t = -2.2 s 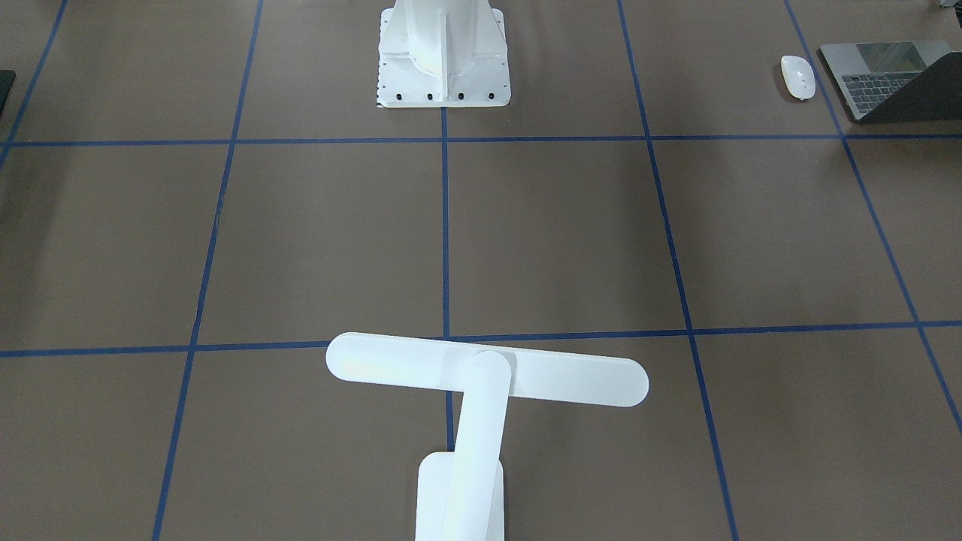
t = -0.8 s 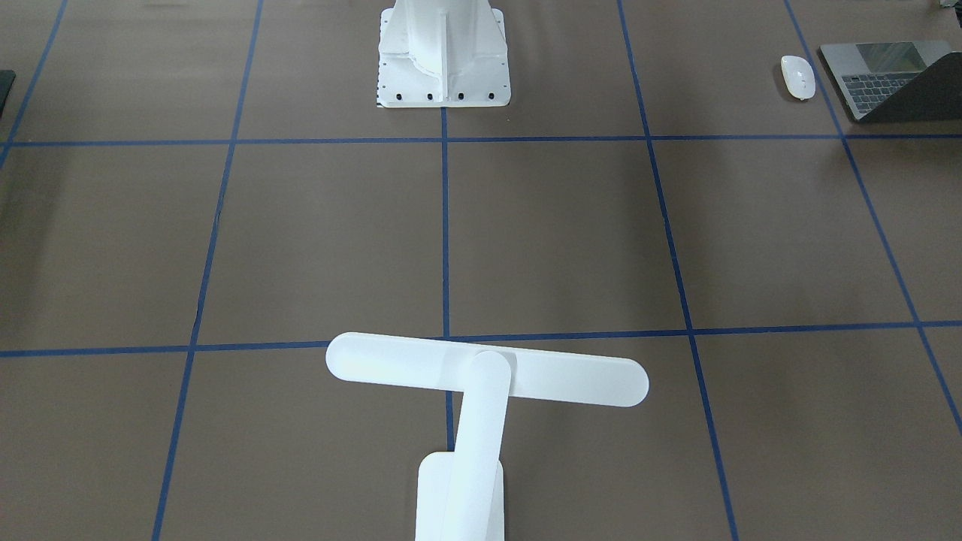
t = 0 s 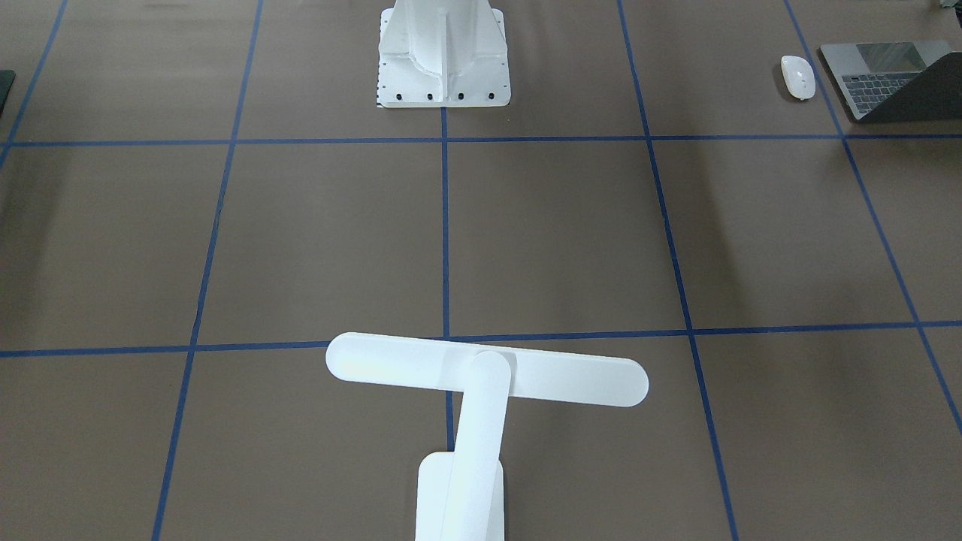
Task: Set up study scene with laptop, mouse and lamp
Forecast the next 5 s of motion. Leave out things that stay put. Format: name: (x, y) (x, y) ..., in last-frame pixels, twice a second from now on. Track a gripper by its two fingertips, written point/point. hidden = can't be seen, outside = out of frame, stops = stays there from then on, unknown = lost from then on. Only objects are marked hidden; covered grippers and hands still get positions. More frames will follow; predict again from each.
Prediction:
grey laptop: (900, 83) (900, 83) (900, 83) (900, 83) (900, 83) (902, 83) (906, 84) (917, 113) (928, 146) (896, 182) (843, 221)

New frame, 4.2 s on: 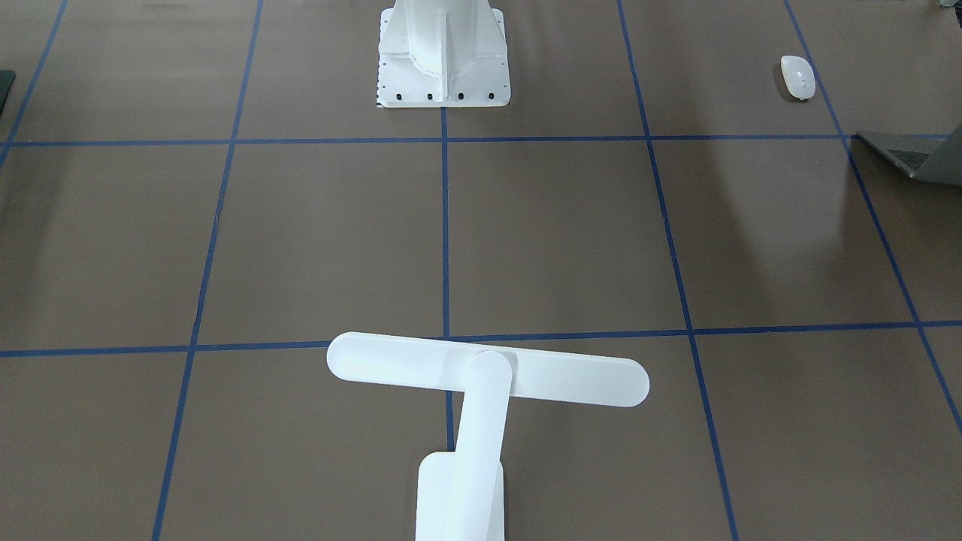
grey laptop: (932, 156) (879, 195) (826, 234) (758, 267) (639, 276) (550, 288) (541, 306) (531, 325) stops
robot's left gripper: outside outside outside (805, 250)/(807, 254) (619, 262)/(620, 266) (578, 274)/(578, 278) (574, 326)/(575, 329) (559, 344)/(560, 347) (560, 345)/(561, 350) (555, 314)/(567, 369) (557, 284)/(566, 340)

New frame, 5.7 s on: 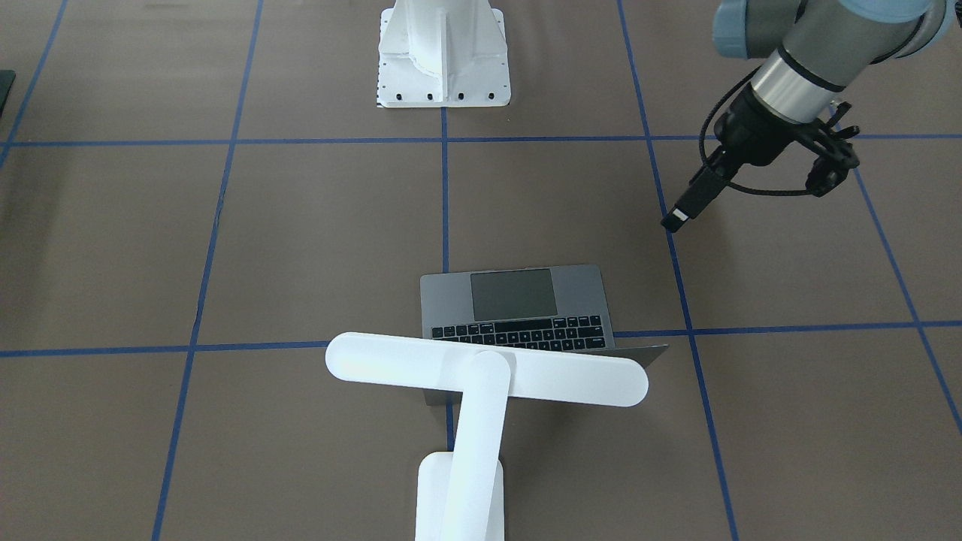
robot's left gripper: (690, 201)/(667, 229) (859, 178)/(824, 189) outside/(948, 150) outside outside stops

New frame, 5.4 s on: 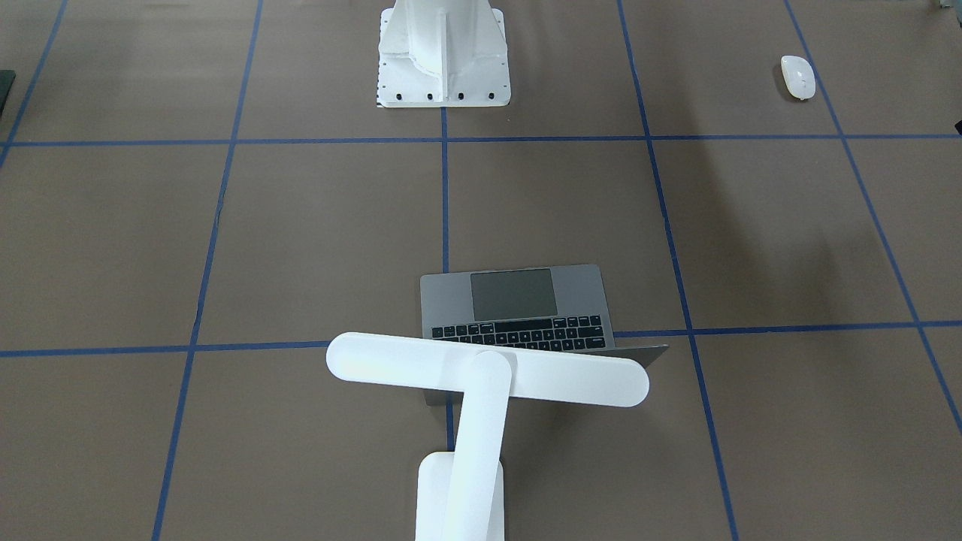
black mouse pad: (5, 87) (5, 87) (5, 87) (5, 87) (5, 87) (6, 86) (7, 85) (10, 103) (18, 158) (52, 206) (126, 245)
robot's right gripper: outside outside outside outside outside outside outside outside outside outside (57, 265)/(57, 265)

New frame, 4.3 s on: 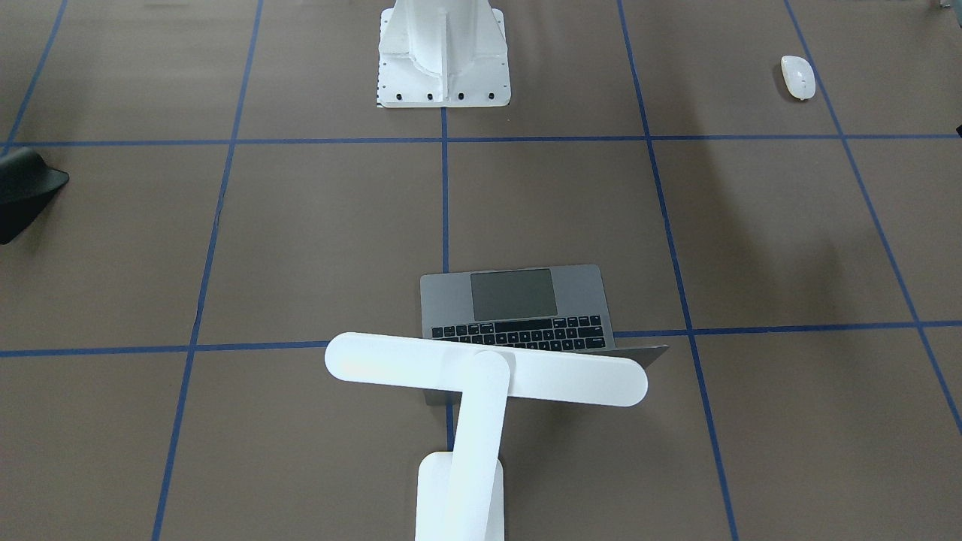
black mouse pad: (23, 191) (97, 229) (171, 268) (224, 287) (256, 287) (255, 291) (248, 295) (240, 300) (236, 315) (260, 320) (282, 324)
robot's right gripper: outside (6, 244)/(6, 244) (154, 286)/(154, 286) (210, 277)/(210, 277) (231, 268)/(231, 268) (235, 293)/(235, 293) (217, 317)/(217, 317) (193, 338)/(193, 338) (203, 358)/(203, 358) (256, 352)/(256, 352) (310, 349)/(310, 349)

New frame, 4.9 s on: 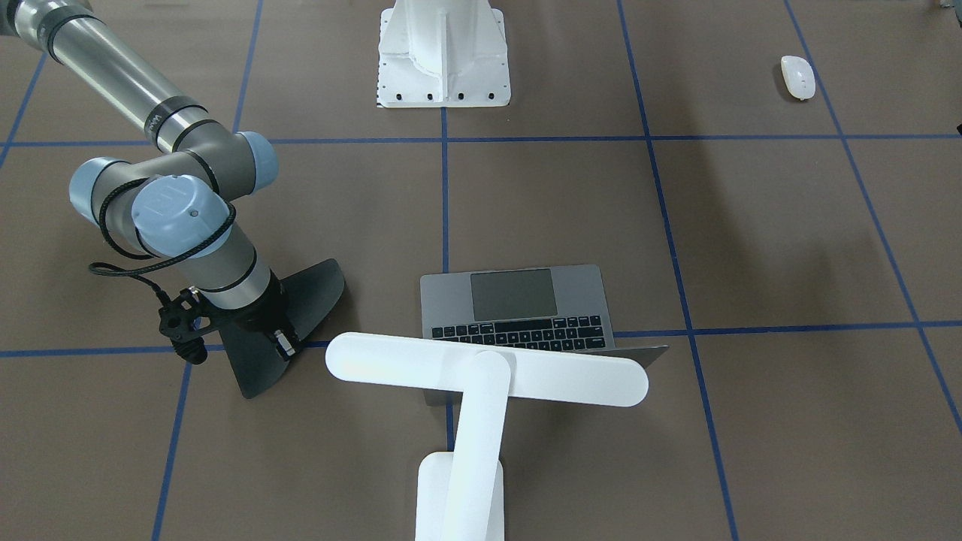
black mouse pad: (278, 323) (292, 325) (306, 327) (313, 328) stops
robot's left gripper: outside outside outside outside outside outside outside outside/(943, 148) (935, 157)/(888, 144) (910, 110)/(864, 102) (909, 83)/(864, 76)
robot's right gripper: (295, 349)/(295, 349) (333, 353)/(333, 353) (326, 359)/(326, 359) (321, 362)/(321, 361) (321, 377)/(311, 350) (292, 381)/(250, 352) (194, 377)/(136, 366) (77, 354)/(9, 358) (14, 331)/outside (8, 325)/outside outside

